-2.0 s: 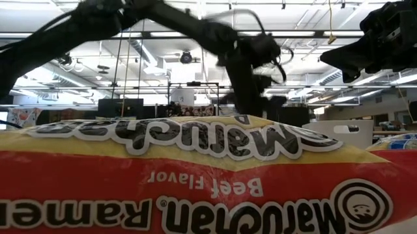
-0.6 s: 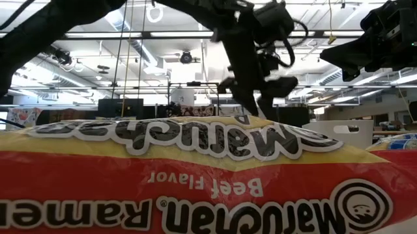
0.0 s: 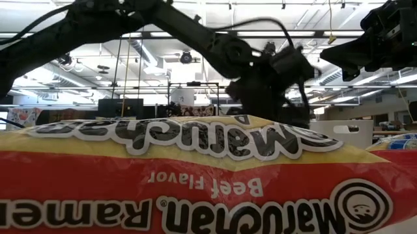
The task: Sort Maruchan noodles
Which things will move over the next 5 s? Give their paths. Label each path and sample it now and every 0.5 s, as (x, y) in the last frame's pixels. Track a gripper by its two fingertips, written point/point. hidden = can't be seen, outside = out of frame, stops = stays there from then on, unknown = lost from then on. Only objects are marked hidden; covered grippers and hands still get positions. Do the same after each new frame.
blue and yellow ramen packet: hidden hidden (246, 104) (174, 70) (104, 63) (86, 101) (108, 102) (131, 104) (126, 94) (100, 101) (95, 109)
robot's left gripper: (259, 142)/(276, 147) (254, 150)/(259, 154) (263, 100)/(264, 100) (178, 54)/(178, 54) (113, 58)/(113, 58) (97, 102)/(97, 102) (120, 104)/(120, 104) (141, 94)/(141, 94) (140, 88)/(140, 87) (112, 87)/(112, 87) (122, 105)/(122, 105)

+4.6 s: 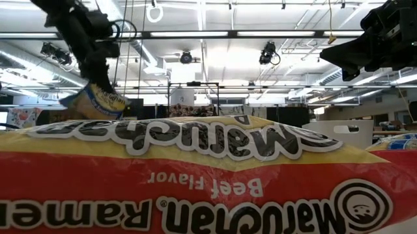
blue and yellow ramen packet: (94, 104) (96, 110) (97, 115) (98, 119) (98, 120) (103, 117) (123, 112) (137, 110) (141, 114) (135, 124) (133, 124)
robot's left gripper: (111, 94)/(111, 94) (120, 108)/(120, 108) (101, 113)/(102, 115) (101, 110)/(109, 110) (95, 123)/(99, 122) (105, 122)/(105, 122) (129, 112)/(129, 112) (145, 107)/(145, 107) (152, 108)/(152, 108) (157, 129)/(158, 129) (149, 130)/(153, 129)

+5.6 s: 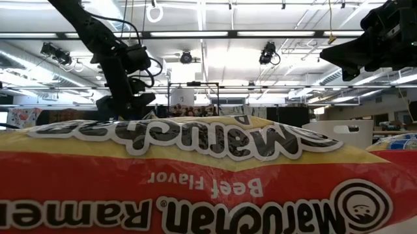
robot's left gripper: (130, 126)/(140, 126) (132, 129)/(135, 129) (130, 114)/(130, 114) (118, 123)/(118, 124) (119, 115)/(123, 119) (136, 101)/(140, 104) (172, 72)/(174, 69) outside outside (147, 11)/outside (148, 16)/(145, 5)
robot's right gripper: (321, 54)/(319, 56) (321, 54)/(319, 56) (321, 54)/(319, 56) (321, 54)/(319, 56) (321, 53)/(319, 56) (321, 54)/(319, 56) (321, 53)/(319, 56) (321, 54)/(319, 56) (321, 48)/(319, 51) (320, 77)/(320, 77) outside

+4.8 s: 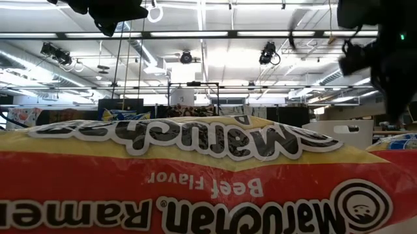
blue and yellow ramen packet: (401, 146) (385, 146) (351, 142) (329, 142) hidden (319, 144) (317, 140) (286, 128) (241, 108) (152, 88) (146, 105)
robot's left gripper: (149, 15)/(145, 4) (154, 40)/(153, 29) (199, 87)/(199, 77) (250, 125)/(258, 112) (272, 141)/(284, 133) (272, 114)/(282, 106) (298, 146)/(311, 137) (288, 150)/(296, 149) (235, 97)/(235, 97) (154, 78)/(154, 78) (145, 99)/(145, 99)
robot's right gripper: (395, 124)/(394, 124) (368, 149)/(368, 149) (408, 132)/(407, 132) (344, 149)/(343, 149) (329, 162)/(328, 162) (345, 164)/(344, 163) (336, 158)/(335, 158) (334, 157)/(327, 153) (357, 154)/(348, 153) (339, 137)/(332, 139) (363, 136)/(354, 140)

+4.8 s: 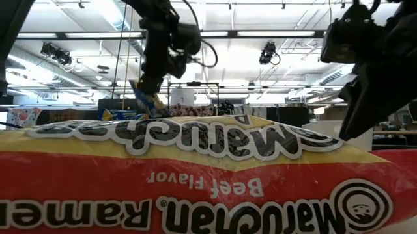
blue and yellow ramen packet: (125, 120) (125, 120) (125, 120) (125, 120) (125, 120) (125, 120) (123, 120) (121, 119) (118, 117) stops
blue and yellow ramen packet: (149, 103) (142, 108) (138, 122) (141, 123) (145, 124) (147, 120) (145, 124) (142, 123) (139, 122) stops
robot's left gripper: (152, 93)/(152, 93) (143, 98)/(143, 98) (126, 119)/(126, 120) (142, 124)/(142, 125) (156, 123)/(157, 126) (164, 105)/(167, 108) (159, 126)/(160, 130) (174, 134)/(175, 136) (168, 133)/(170, 136) (186, 94)/(192, 93) (185, 124)/(189, 125)
robot's right gripper: (349, 137)/(341, 140) (365, 137)/(355, 140) (364, 138)/(354, 140) (350, 139)/(343, 141) (353, 141)/(345, 143) (357, 143)/(349, 146) (368, 140)/(359, 144) (357, 131)/(349, 137) (346, 126)/(340, 132) (331, 129)/(327, 135) (345, 129)/(339, 135)

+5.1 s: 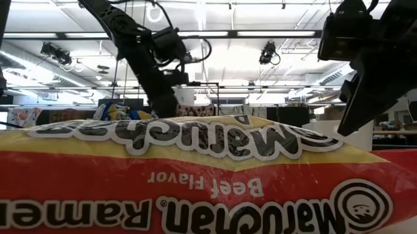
blue and yellow ramen packet: (115, 116) (100, 120) stops
blue and yellow ramen packet: (136, 121) (121, 122) stops
robot's left gripper: (176, 124)/(179, 130) (161, 103)/(162, 114) (199, 62)/(198, 58) (204, 41)/(199, 30) (197, 75)/(195, 67) (188, 83)/(186, 74) (189, 77)/(185, 67) (200, 68)/(197, 56) (206, 72)/(198, 56) (205, 70)/(195, 53) (204, 70)/(194, 53)
robot's right gripper: (346, 128)/(340, 135) (343, 127)/(337, 134) (319, 124)/(313, 127) (303, 107)/(297, 107) (260, 122)/(261, 119) (253, 148)/(254, 144) (277, 126)/(275, 126) (271, 127)/(274, 124) (264, 125)/(267, 131) (270, 132)/(274, 143) (269, 137)/(270, 143)

